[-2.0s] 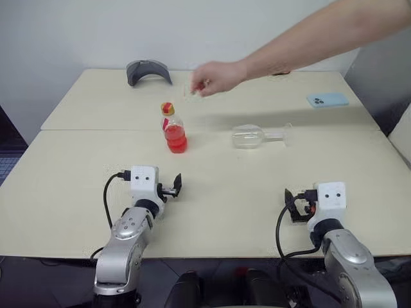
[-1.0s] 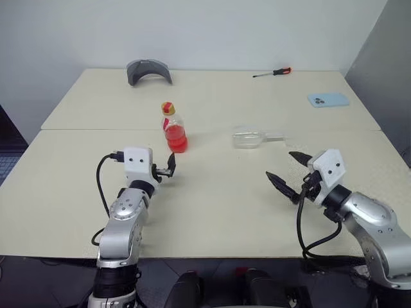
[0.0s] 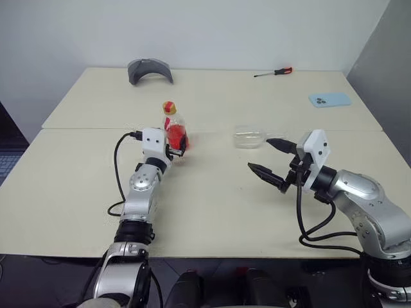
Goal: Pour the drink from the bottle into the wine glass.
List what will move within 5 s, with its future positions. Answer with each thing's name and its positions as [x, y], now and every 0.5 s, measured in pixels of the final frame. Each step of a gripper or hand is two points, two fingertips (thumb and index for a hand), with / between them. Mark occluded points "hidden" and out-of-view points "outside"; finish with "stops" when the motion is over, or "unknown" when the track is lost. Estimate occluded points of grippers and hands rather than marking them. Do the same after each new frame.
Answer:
plastic bottle of red drink: [174, 130] [174, 130] [183, 127] [196, 124] [214, 129] [221, 132] [223, 134] [220, 138] [220, 171] [215, 162] [215, 136]
yellow and red bottle cap: [168, 108] [168, 108] [178, 105] [193, 100] [213, 103] [222, 107] [225, 109] [221, 114] [221, 145] [216, 134] [214, 109]
left gripper: [157, 130]/[186, 133] [164, 125]/[192, 129] [174, 122]/[197, 126] [189, 118]/[211, 123] [211, 121]/[229, 131] [220, 125]/[236, 136] [222, 127]/[238, 139] [221, 131]/[235, 143] [227, 163]/[238, 182] [222, 154]/[233, 169] [215, 128]/[231, 139]
right gripper: [247, 163]/[266, 140] [251, 166]/[270, 143] [248, 155]/[269, 133] [235, 126]/[257, 108] [218, 110]/[241, 94] [210, 116]/[231, 101] [211, 107]/[225, 98] [211, 109]/[219, 101] [195, 122]/[196, 113] [205, 120]/[211, 100] [214, 102]/[231, 86]

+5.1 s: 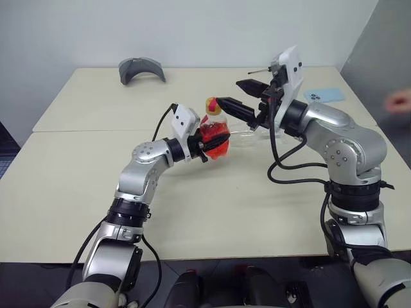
plastic bottle of red drink: [215, 131] [216, 131] [215, 130] [215, 133] [216, 136] [216, 134] [216, 132] [210, 141] [199, 158] [191, 142] [196, 125]
yellow and red bottle cap: [213, 105] [215, 104] [213, 103] [214, 106] [215, 109] [215, 108] [215, 105] [207, 114] [195, 131] [184, 116] [189, 100]
left gripper: [213, 123]/[231, 133] [215, 123]/[232, 133] [213, 123]/[231, 133] [215, 125]/[231, 135] [216, 128]/[232, 139] [216, 126]/[232, 137] [215, 124]/[232, 135] [209, 133]/[226, 144] [200, 149]/[216, 160] [188, 135]/[207, 143] [191, 118]/[210, 124]
right gripper: [215, 98]/[236, 83] [197, 107]/[216, 87] [194, 106]/[213, 90] [196, 100]/[209, 88] [196, 98]/[209, 85] [199, 100]/[211, 87] [203, 100]/[210, 92] [200, 117]/[202, 103] [193, 146]/[190, 121] [201, 140]/[205, 113] [200, 103]/[221, 84]
human hand: [392, 110]/[386, 103] [330, 105]/[315, 88] outside outside outside outside outside outside outside outside outside

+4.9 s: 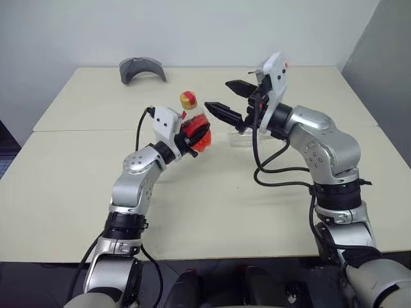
plastic bottle of red drink: [195, 125] [199, 127] [198, 128] [201, 129] [196, 127] [199, 126] [200, 124] [205, 125] stops
yellow and red bottle cap: [188, 99] [193, 101] [193, 102] [196, 102] [192, 98] [195, 97] [196, 94] [202, 96] [203, 93] stops
left gripper: [190, 117]/[210, 124] [193, 121]/[213, 126] [192, 122]/[211, 128] [195, 122]/[215, 128] [191, 119]/[210, 126] [194, 119]/[214, 126] [196, 117]/[216, 124] [200, 118]/[220, 126] stops
right gripper: [204, 103]/[225, 83] [183, 107]/[204, 87] [171, 99]/[194, 80] [179, 98]/[203, 79] [233, 102]/[254, 84] [227, 107]/[245, 89] [204, 97]/[225, 80] [188, 102]/[207, 82] [178, 89]/[200, 71] [188, 90]/[209, 70] [247, 105]/[268, 87]

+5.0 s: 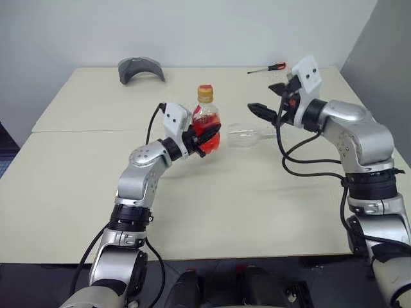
plastic bottle of red drink: [206, 123] [209, 123] [209, 123] [210, 123] [211, 130] [214, 141] [219, 160] [216, 154] [223, 146] [222, 147] [220, 146]
yellow and red bottle cap: [205, 92] [207, 92] [207, 91] [209, 91] [212, 93] [217, 96] [234, 81] [259, 93] [276, 160] [275, 169] [272, 171]
left gripper: [202, 117]/[221, 124] [204, 117]/[224, 125] [205, 117]/[224, 125] [205, 117]/[225, 125] [209, 124]/[227, 133] [214, 136]/[230, 147] [222, 153]/[236, 167] [219, 147]/[233, 160] [225, 138]/[240, 151] [223, 139]/[238, 152] [220, 138]/[235, 150]
right gripper: [247, 105]/[268, 87] [211, 97]/[231, 79] [185, 94]/[205, 78] [193, 90]/[203, 82] [197, 94]/[204, 86] [202, 103]/[205, 90] [217, 94]/[217, 76] [244, 97]/[249, 86] [266, 154]/[279, 151] [266, 164]/[282, 160] [260, 166]/[286, 156]

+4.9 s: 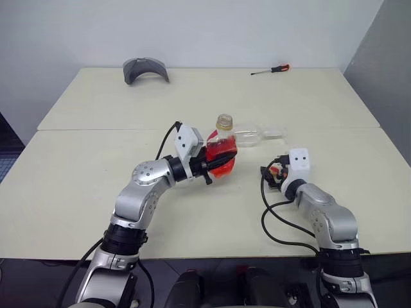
plastic bottle of red drink: [222, 148] [211, 138] [160, 119] [141, 123] [141, 130] [141, 133] stops
left gripper: [223, 139]/[238, 152] [210, 132]/[227, 142] [150, 115]/[171, 118] [128, 119]/[150, 119] [126, 125]/[155, 124] [123, 137]/[157, 133] [118, 148]/[153, 145] [182, 166]/[205, 178] [195, 160]/[215, 177] [196, 159]/[216, 175] [198, 154]/[218, 170]
right gripper: [261, 167]/[288, 158] [257, 165]/[280, 148] [219, 153]/[239, 130] [206, 143]/[226, 121] [208, 139]/[228, 118] [211, 136]/[233, 116] [218, 138]/[239, 118] [261, 144]/[286, 124] [272, 139]/[290, 116] [265, 140]/[276, 118] [266, 139]/[272, 113]

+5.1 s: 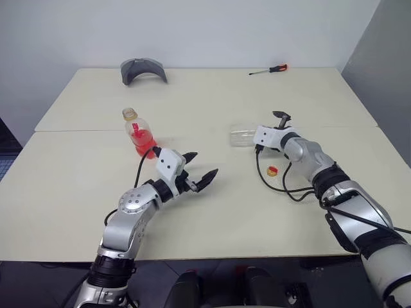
clear wine glass: [259, 136] [256, 133] [237, 128] [218, 124] [207, 125] [220, 130] [226, 133] [235, 141] [212, 134] [211, 129] [210, 130]
left gripper: [198, 153]/[218, 169] [199, 153]/[220, 169] [182, 165]/[205, 177] [165, 177]/[191, 185] [154, 186]/[182, 191] [153, 189]/[181, 194] [153, 186]/[181, 191] [156, 179]/[184, 185] [153, 182]/[181, 188] [152, 179]/[180, 185] [156, 175]/[184, 181]
right gripper: [266, 139]/[272, 112] [268, 129]/[269, 119] [244, 132]/[247, 126] [220, 135]/[225, 132] [207, 141]/[213, 139] [222, 145]/[227, 142] [225, 148]/[232, 146] [231, 155]/[236, 152] [210, 147]/[216, 145] [209, 146]/[215, 143] [204, 153]/[223, 139]

